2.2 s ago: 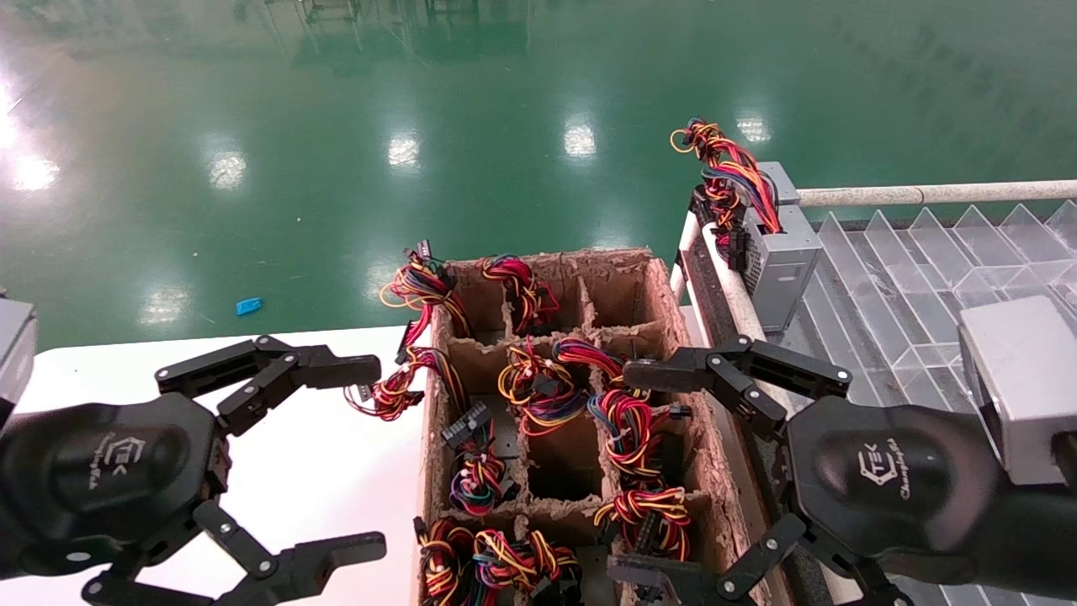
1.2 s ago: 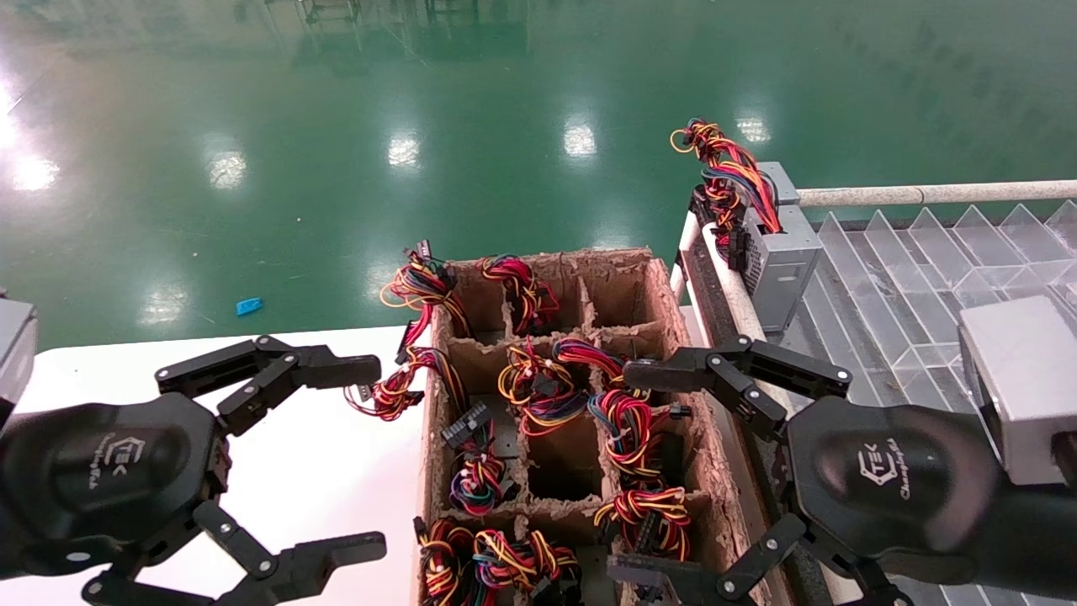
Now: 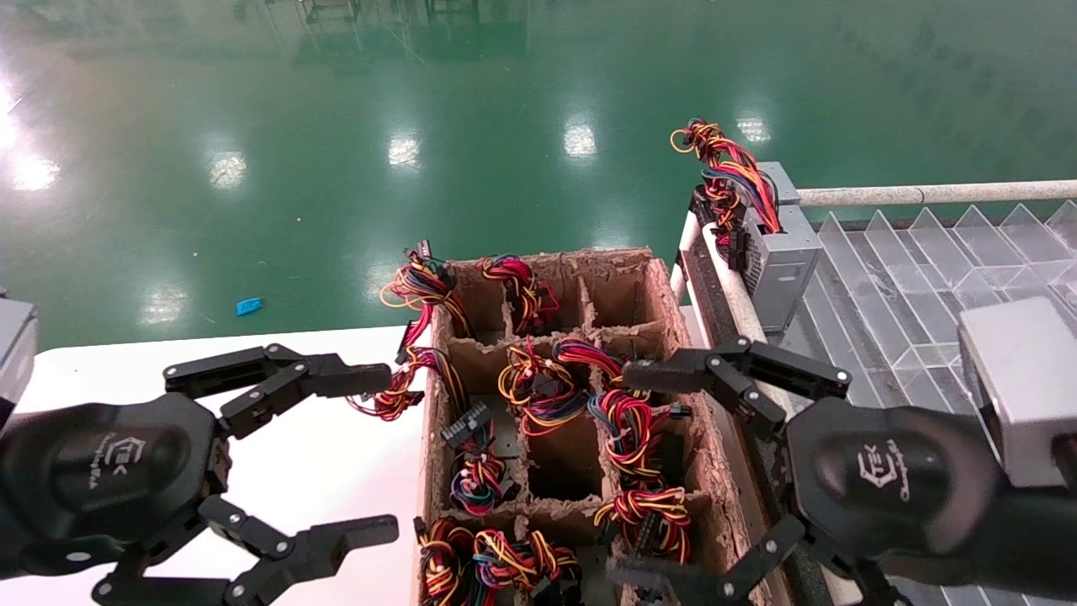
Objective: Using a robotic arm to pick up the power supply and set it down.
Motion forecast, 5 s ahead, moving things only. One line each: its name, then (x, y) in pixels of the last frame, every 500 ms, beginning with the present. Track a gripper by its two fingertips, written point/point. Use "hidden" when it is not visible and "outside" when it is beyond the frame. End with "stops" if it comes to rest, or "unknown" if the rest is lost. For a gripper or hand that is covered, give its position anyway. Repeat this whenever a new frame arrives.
grey power supply with coloured cables: (653, 561) (653, 561) (653, 561) (653, 561) (654, 566) (658, 565) (668, 551) (675, 507) (685, 374) (725, 217) (836, 250)
robot's left gripper: (386, 536)/(387, 383) (404, 501)/(403, 406) (413, 467)/(412, 434) (414, 454)/(413, 446) stops
robot's right gripper: (625, 569)/(630, 422) (645, 553)/(657, 448) (654, 594)/(667, 499) (642, 594)/(653, 513) (642, 582)/(649, 536) (646, 568)/(649, 550) (648, 526)/(650, 509) (642, 418)/(643, 401) (666, 223)/(668, 205) (753, 82)/(757, 63) (876, 98)/(883, 83)

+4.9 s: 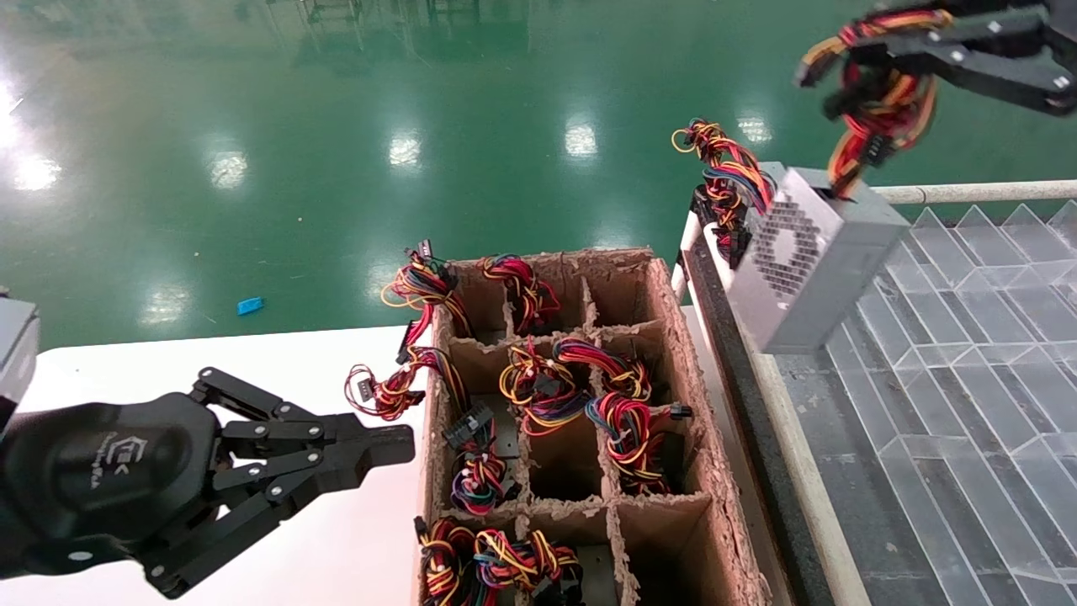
grey power supply with coloured cables: (825, 239) (880, 293) (845, 298) (813, 296) (802, 296) stops
robot's left gripper: (414, 454)/(413, 446) (414, 454)/(413, 446) (414, 454)/(413, 446) (414, 454)/(413, 446) (414, 454)/(413, 446) (414, 454)/(413, 446) (413, 455)/(413, 444) (411, 474)/(410, 427) (398, 514)/(397, 396) (382, 541)/(384, 379) (379, 546)/(381, 376)
robot's right gripper: (856, 84)/(862, 68) (919, 156)/(926, 143) (879, 191)/(885, 180) (822, 192)/(828, 182) (790, 202)/(795, 193) (785, 214)/(790, 204) (785, 221)/(796, 200) (777, 228)/(803, 183) (750, 242)/(784, 178) (707, 292)/(737, 219) (668, 361)/(692, 275)

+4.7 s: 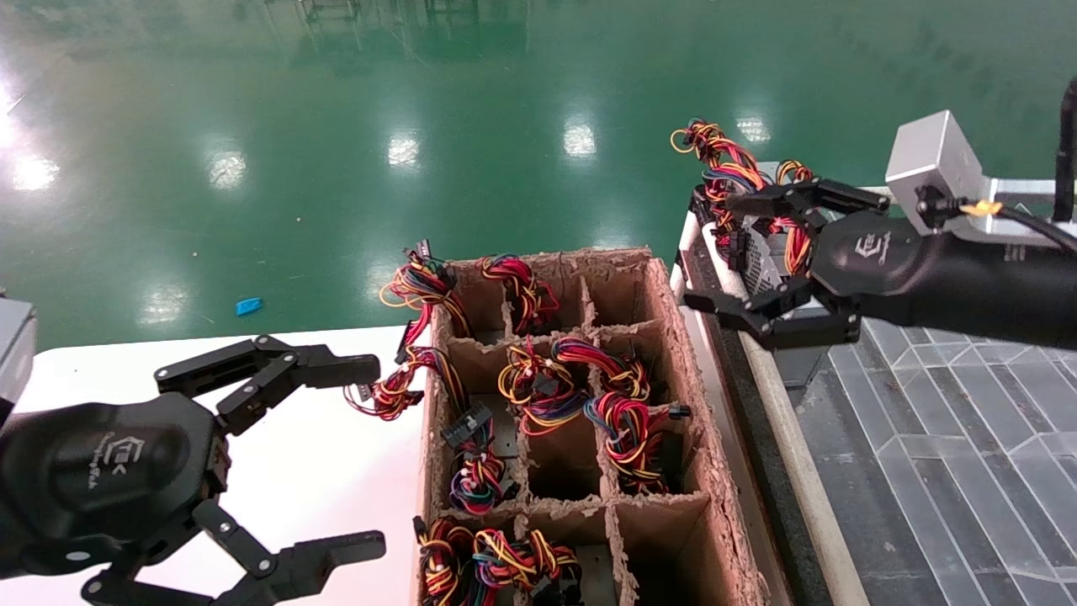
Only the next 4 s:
robot's right gripper: (690, 316)/(718, 240) (655, 396)/(675, 302) (630, 522)/(639, 389) outside/(624, 447) (625, 601)/(626, 438) stops

